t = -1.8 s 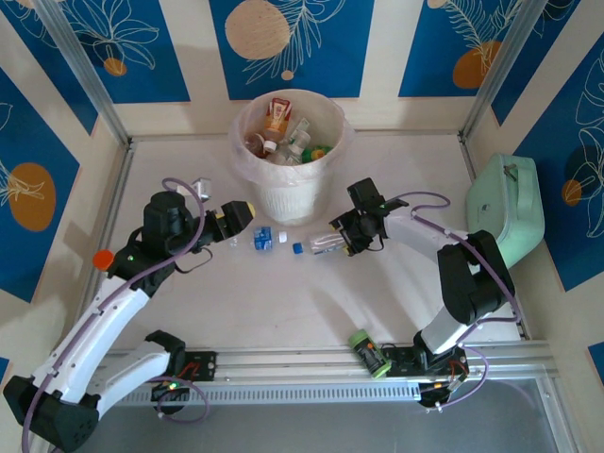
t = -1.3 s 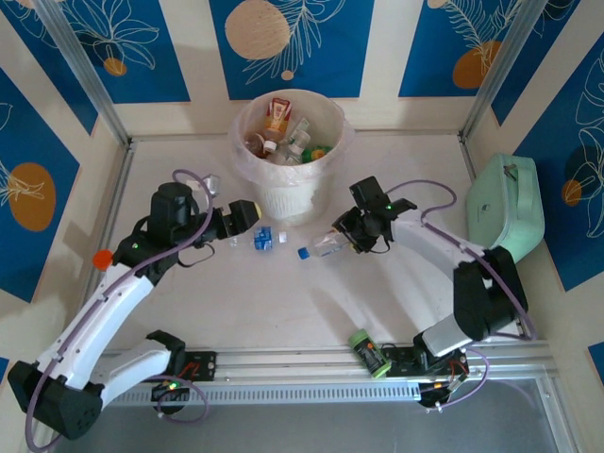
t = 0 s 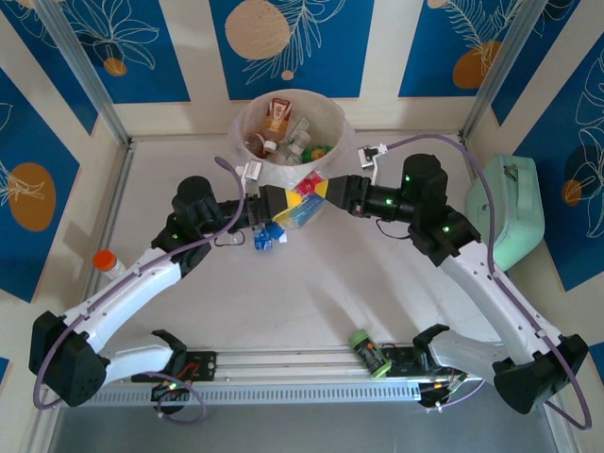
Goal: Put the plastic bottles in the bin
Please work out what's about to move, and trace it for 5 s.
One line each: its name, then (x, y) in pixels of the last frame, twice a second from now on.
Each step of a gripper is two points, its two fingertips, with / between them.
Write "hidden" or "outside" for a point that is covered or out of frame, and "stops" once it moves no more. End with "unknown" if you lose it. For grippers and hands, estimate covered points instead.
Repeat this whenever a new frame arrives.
clear bottle with blue cap and red-blue label: (302, 203) (302, 203) (303, 204) (300, 159) (296, 115) (306, 115) (310, 131) (312, 147) stops
robot's left gripper: (292, 198)/(297, 188) (296, 192)/(298, 185) (296, 193)/(299, 187) (284, 172)/(291, 167) (265, 106)/(282, 103) (284, 117)/(300, 114) (282, 120)/(307, 116) (243, 119)/(275, 113) (176, 227)/(204, 209) (208, 265)/(229, 239) (222, 252)/(240, 223)
robot's right gripper: (321, 182)/(328, 187) (320, 183)/(327, 188) (322, 179)/(336, 189) (384, 173)/(398, 193) (384, 200)/(399, 222) (385, 210)/(400, 232) (386, 210)/(400, 232) (382, 210)/(397, 232) (358, 215)/(377, 234) (342, 221)/(364, 235) (332, 226)/(356, 238)

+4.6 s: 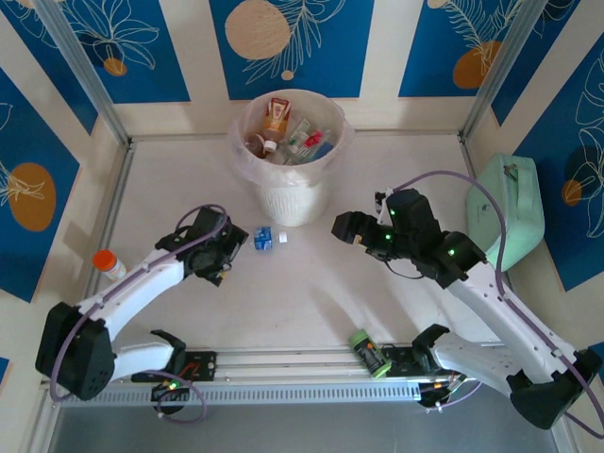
clear bottle with white cap and blue label: (257, 239) (257, 239) (257, 239) (255, 240) (246, 241) (264, 222) (279, 209) (283, 207) (289, 177) (293, 144) (286, 142)
robot's left gripper: (212, 266)/(232, 239) (223, 253)/(240, 224) (225, 253)/(241, 226) (228, 248)/(238, 228) (218, 244)/(232, 228) (244, 207)/(259, 198) (265, 197)/(276, 192) (270, 191)/(279, 187) (250, 181)/(273, 175) (183, 188)/(214, 173) (184, 201)/(216, 186)
robot's right gripper: (339, 223)/(362, 236) (333, 225)/(357, 237) (332, 226)/(357, 238) (333, 225)/(357, 237) (325, 222)/(350, 231) (283, 223)/(307, 222) (274, 223)/(297, 223) (271, 221)/(289, 222) (277, 208)/(295, 210) (283, 126)/(304, 134) (285, 128)/(310, 140)

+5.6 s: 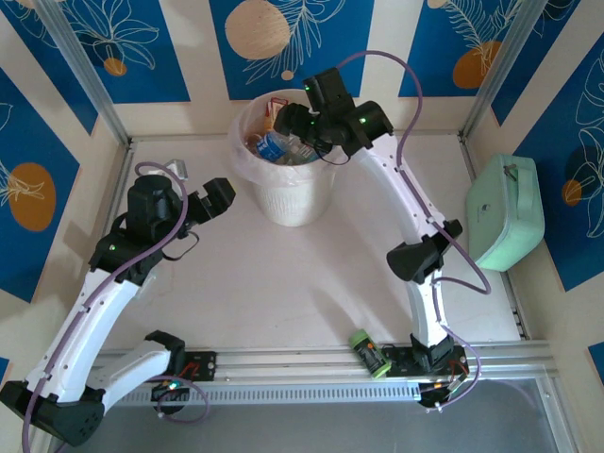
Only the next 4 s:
robot's left gripper: (184, 201)/(215, 187) (184, 203)/(215, 189) (185, 203)/(215, 189) (186, 204)/(216, 190) (159, 191)/(198, 179) (160, 215)/(195, 211) (155, 207)/(188, 202) (146, 211)/(181, 205) (163, 222)/(196, 220)
robot's right gripper: (288, 121)/(314, 133) (281, 114)/(298, 120) (292, 121)/(308, 126) (288, 122)/(306, 125) (328, 146)/(356, 148) (385, 235)/(420, 242) (394, 214)/(426, 221) (387, 210)/(417, 213) (386, 209)/(416, 211)

